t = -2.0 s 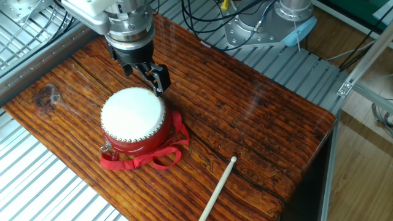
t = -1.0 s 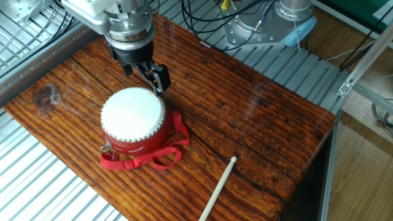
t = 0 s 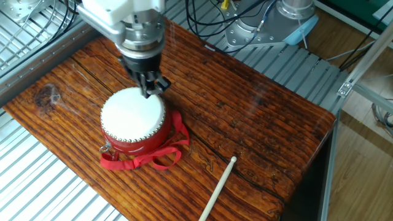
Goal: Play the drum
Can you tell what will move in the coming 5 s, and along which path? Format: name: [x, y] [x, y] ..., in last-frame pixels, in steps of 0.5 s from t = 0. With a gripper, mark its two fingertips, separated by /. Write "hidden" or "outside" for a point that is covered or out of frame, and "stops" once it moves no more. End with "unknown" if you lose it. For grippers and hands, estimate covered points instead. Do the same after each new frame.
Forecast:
gripper: [147, 93]/[147, 93] [172, 97]/[171, 97] [189, 101]/[189, 101] [190, 103]/[190, 103] [189, 102]/[189, 101] [199, 100]/[199, 100] [187, 90]/[187, 89] [189, 88]/[188, 88] [215, 133]/[202, 128] [220, 148]/[207, 142] [230, 157]/[209, 149]

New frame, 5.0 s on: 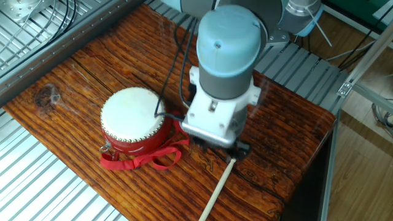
wooden drumstick: [216, 193] [216, 193] [216, 193] [216, 193] [216, 193] [216, 193] [216, 193] [214, 193] [214, 189] [209, 173] [198, 159]
gripper: [231, 157]/[209, 149] [229, 187]/[211, 178] [219, 199]/[204, 191] [216, 202]/[203, 194] [221, 202]/[208, 194] [223, 203]/[212, 196] [220, 203]/[211, 197] [215, 199]/[214, 198] [218, 191]/[217, 191] [210, 173]/[210, 173] [196, 157]/[195, 157]

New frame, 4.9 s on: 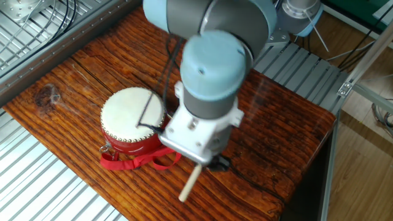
wooden drumstick: [201, 163] [187, 144] [179, 132] [176, 125] [177, 126] [167, 125] [158, 124] [153, 124] [147, 125] [133, 117] [134, 111]
gripper: [202, 164]/[202, 164] [188, 146]/[188, 146] [179, 128]/[179, 128] [176, 127]/[176, 127] [181, 127]/[181, 127] [170, 127]/[170, 127] [152, 123]/[151, 123] [159, 127]/[159, 127] [151, 129]/[150, 129] [130, 122]/[130, 122] [135, 115]/[134, 115]

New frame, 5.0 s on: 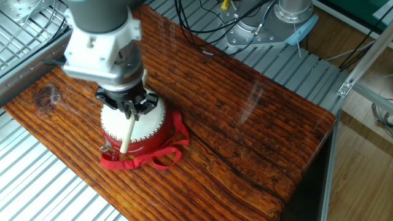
wooden drumstick: [134, 111] [128, 112] [125, 117] [124, 120] [116, 140] [112, 150] [111, 152] [136, 128] [130, 131] [124, 138] [104, 159]
gripper: [135, 116]/[134, 116] [129, 115]/[129, 115] [126, 120]/[125, 120] [124, 123]/[124, 123] [121, 141]/[121, 141] [104, 160]/[104, 160] [117, 151]/[116, 151] [138, 130]/[137, 130] [131, 132]/[131, 132] [124, 141]/[123, 141] [104, 163]/[103, 163]

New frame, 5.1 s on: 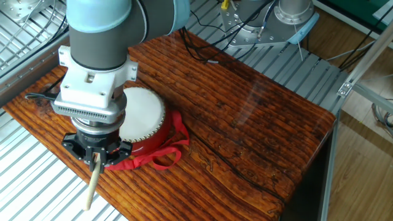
wooden drumstick: [99, 163] [106, 150] [114, 134] [123, 118] [124, 116] [126, 114] stops
gripper: [100, 168]/[99, 168] [110, 153]/[110, 153] [120, 134]/[120, 134] [123, 121]/[123, 121] [124, 117]/[124, 117] [134, 116]/[119, 114] [138, 115]/[120, 113] [128, 116]/[128, 116] [133, 121]/[132, 121] [139, 122]/[139, 122] [139, 126]/[139, 126]

